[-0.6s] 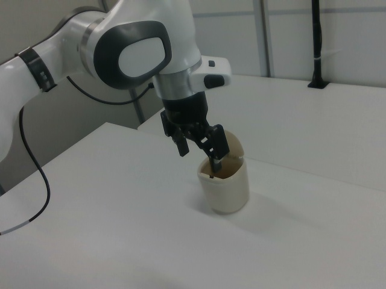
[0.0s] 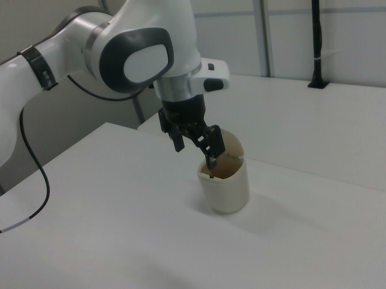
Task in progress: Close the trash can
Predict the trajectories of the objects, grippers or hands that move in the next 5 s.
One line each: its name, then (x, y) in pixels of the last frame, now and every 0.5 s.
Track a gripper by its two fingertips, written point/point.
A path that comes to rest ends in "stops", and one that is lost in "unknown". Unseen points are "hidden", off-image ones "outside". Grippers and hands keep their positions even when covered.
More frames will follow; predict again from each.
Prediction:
cream trash can lid: (226, 143) (226, 143) (226, 143) (226, 144) (224, 150) (222, 155) (221, 161) (221, 165) stops
gripper: (212, 167)/(183, 151) (230, 140)/(203, 129) (235, 127)/(222, 123) (225, 123)/(225, 123) (229, 128)/(229, 128) (227, 139)/(227, 139) (219, 160)/(219, 160) (217, 169)/(217, 169) (217, 169)/(217, 169) (217, 165)/(214, 165) (213, 159)/(194, 154)

